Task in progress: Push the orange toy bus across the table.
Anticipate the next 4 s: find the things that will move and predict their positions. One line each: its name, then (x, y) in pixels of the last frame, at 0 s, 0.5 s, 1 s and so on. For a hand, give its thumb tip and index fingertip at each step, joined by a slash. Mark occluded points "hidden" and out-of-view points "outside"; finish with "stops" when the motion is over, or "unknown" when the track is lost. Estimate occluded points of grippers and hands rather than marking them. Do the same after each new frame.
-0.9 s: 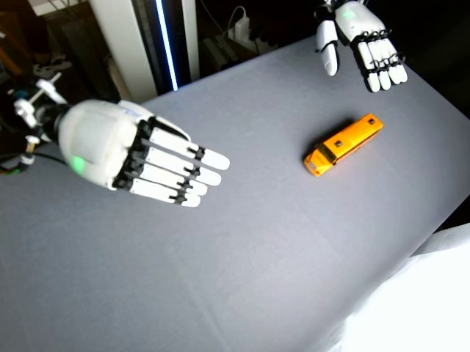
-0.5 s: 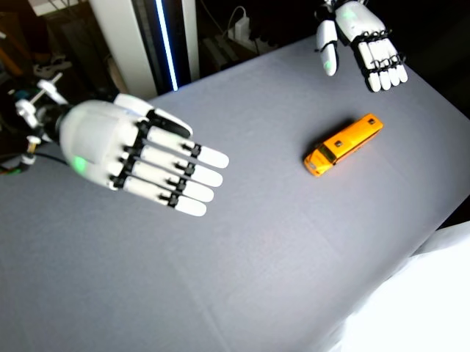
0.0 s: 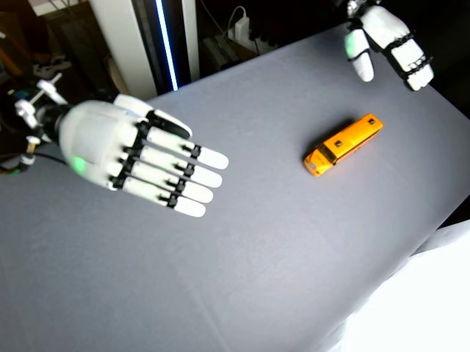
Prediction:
orange toy bus: (344, 144) (344, 144) (331, 152) (309, 167) (286, 183) (266, 197) (251, 206) (243, 212) (239, 214)
left robot hand: (190, 134)/(225, 163) (192, 137)/(228, 164) (192, 136)/(230, 165) (192, 137)/(229, 166) (191, 138)/(227, 168) (187, 124)/(223, 146) (179, 89)/(219, 92) (179, 56)/(228, 42) (182, 34)/(242, 12)
right robot hand: (368, 79)/(415, 89) (351, 99)/(391, 113) (329, 111)/(374, 128) (323, 107)/(369, 126) (323, 92)/(375, 110) (336, 59)/(399, 68) (339, 35)/(403, 39) (333, 22)/(399, 24) (329, 12)/(401, 11)

